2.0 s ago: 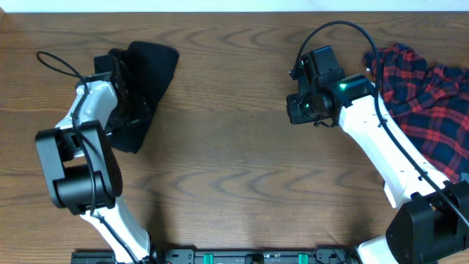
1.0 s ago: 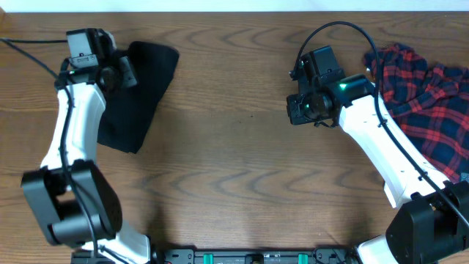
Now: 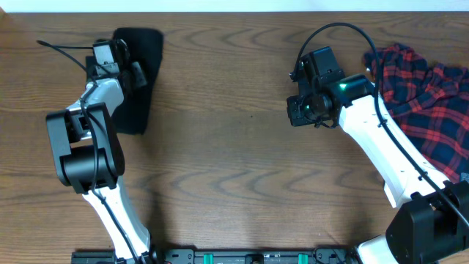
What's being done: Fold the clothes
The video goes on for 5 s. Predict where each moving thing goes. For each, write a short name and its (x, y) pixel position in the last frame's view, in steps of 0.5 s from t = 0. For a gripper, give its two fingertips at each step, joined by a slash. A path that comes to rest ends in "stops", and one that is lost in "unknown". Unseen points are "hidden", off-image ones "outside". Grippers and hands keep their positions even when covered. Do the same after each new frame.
folded black garment: (125, 80) (98, 83) (88, 84) (93, 86) (97, 89) stops
robot's left gripper: (132, 74)/(133, 74) (95, 80)/(96, 80) (99, 81)/(99, 81) (110, 83)/(110, 83) (109, 85)/(133, 79) (103, 79)/(136, 70) (160, 98)/(195, 97) (159, 104)/(196, 105) (118, 99)/(160, 94) (120, 114)/(160, 109) (127, 137)/(165, 133)
robot's right gripper: (293, 114)/(297, 114) (292, 113)/(297, 113) (292, 111)/(296, 111) (291, 110)/(296, 109) (288, 109)/(298, 108) (289, 101)/(320, 103) (392, 95)/(427, 119) (450, 123)/outside (405, 114)/(441, 138) (350, 125)/(390, 133) (327, 146)/(367, 150)

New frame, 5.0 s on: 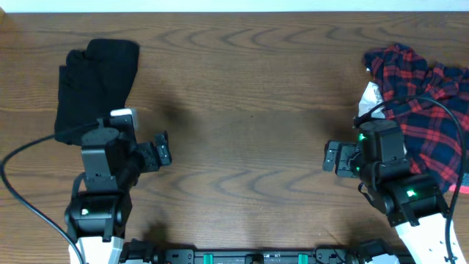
robot's left gripper: (127, 137)/(165, 133) (130, 142)/(168, 138) (134, 144)/(170, 140) (135, 145)/(171, 141) (135, 145)/(171, 141) (135, 145)/(171, 141) (135, 145)/(171, 141) (135, 145)/(171, 141) (134, 145)/(170, 141) (117, 147)/(157, 142) (116, 143)/(156, 139)
robot's right gripper: (327, 146)/(367, 150) (327, 142)/(367, 148) (328, 146)/(368, 152) (323, 112)/(363, 114) (347, 135)/(387, 137) (339, 148)/(380, 144) stops

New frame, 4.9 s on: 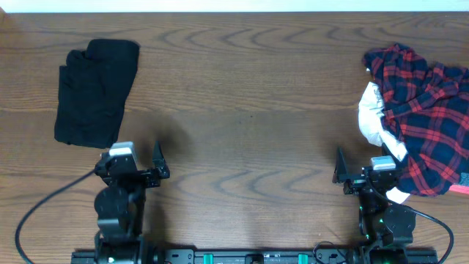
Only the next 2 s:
robot's left gripper: (117, 144)/(157, 140) (114, 144)/(155, 140) (125, 149)/(164, 147) stops

